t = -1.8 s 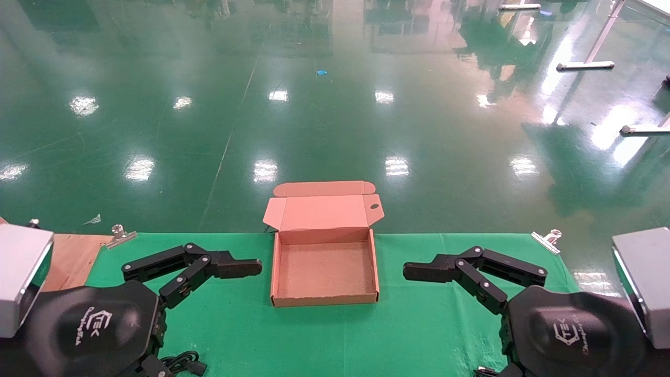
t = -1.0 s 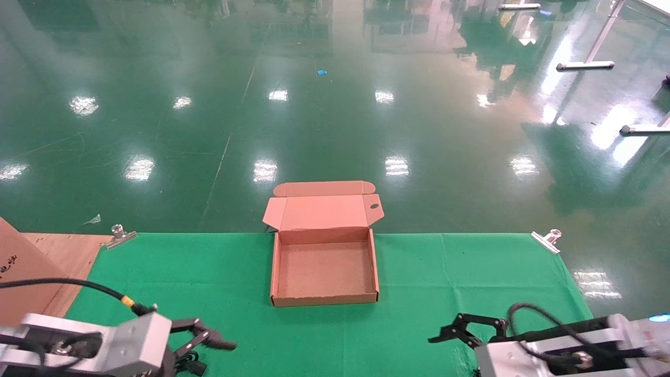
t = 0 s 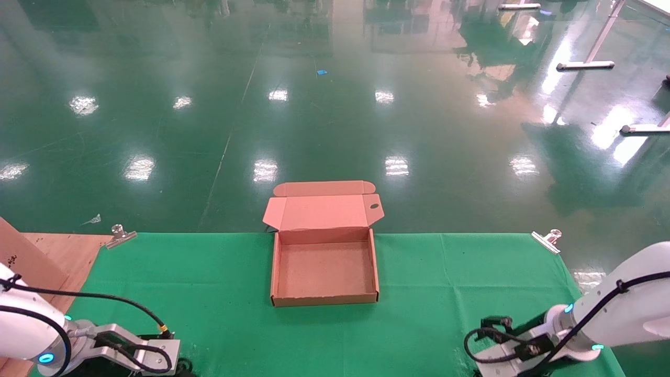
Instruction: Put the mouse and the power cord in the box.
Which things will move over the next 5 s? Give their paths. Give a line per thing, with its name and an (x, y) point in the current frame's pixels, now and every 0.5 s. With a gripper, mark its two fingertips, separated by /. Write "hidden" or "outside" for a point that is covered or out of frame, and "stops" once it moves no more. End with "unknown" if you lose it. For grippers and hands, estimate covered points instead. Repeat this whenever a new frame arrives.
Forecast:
black bundled power cord: (163, 368) (158, 369) (155, 370) (155, 370) (155, 370) (153, 370) (166, 333) (206, 230) (239, 198) (269, 187) (301, 184)
black wired mouse: hidden hidden hidden hidden (515, 375) (515, 375) (525, 341) (410, 252) (379, 229) (378, 225) (368, 223)
robot's left gripper: outside/(170, 362) outside/(156, 353) outside/(143, 348) outside/(143, 352) outside/(142, 360) outside/(143, 367) (155, 338)/(158, 330) (189, 241)/(192, 233) (224, 189)/(227, 182) (255, 184)/(258, 176) (296, 185)/(297, 178)
robot's right gripper: outside/(482, 350) outside/(486, 359) outside/(493, 359) outside/(492, 362) outside/(494, 369) outside/(495, 375) (479, 340)/(477, 336) (423, 253)/(422, 249) (370, 204)/(369, 200) (360, 201)/(358, 197) (365, 203)/(363, 199)

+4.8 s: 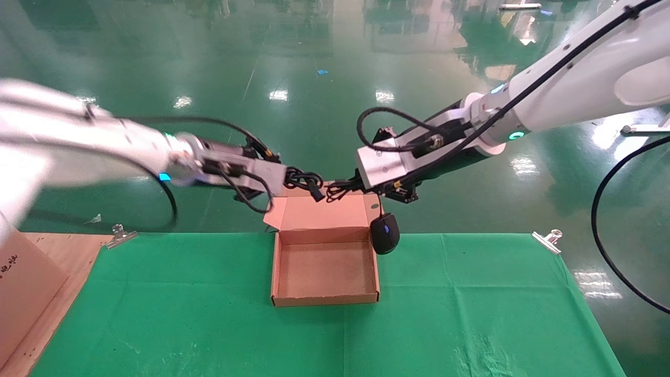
black bundled power cord: (287, 180) (320, 212) (337, 254) (337, 264) stops
black wired mouse: (377, 222) (377, 234) (394, 247) (383, 248) (366, 246) (338, 248) (328, 254) (338, 259) (344, 262) stops
robot's left gripper: (284, 178)/(286, 171) (314, 216)/(315, 209) (326, 252)/(327, 245) (327, 250)/(329, 238) (318, 230)/(315, 203) (278, 246)/(270, 203) (252, 257)/(243, 212) (250, 257)/(242, 212) (254, 256)/(245, 210) (262, 257)/(248, 206) (262, 268)/(249, 210)
robot's right gripper: (361, 198)/(360, 194) (374, 216)/(373, 212) (383, 224)/(382, 220) (378, 229)/(377, 225) (363, 225)/(361, 221) (322, 225)/(320, 221) (322, 252)/(320, 249) (332, 256)/(330, 251) (334, 268)/(328, 253) (324, 310)/(324, 273) (323, 327)/(332, 277)

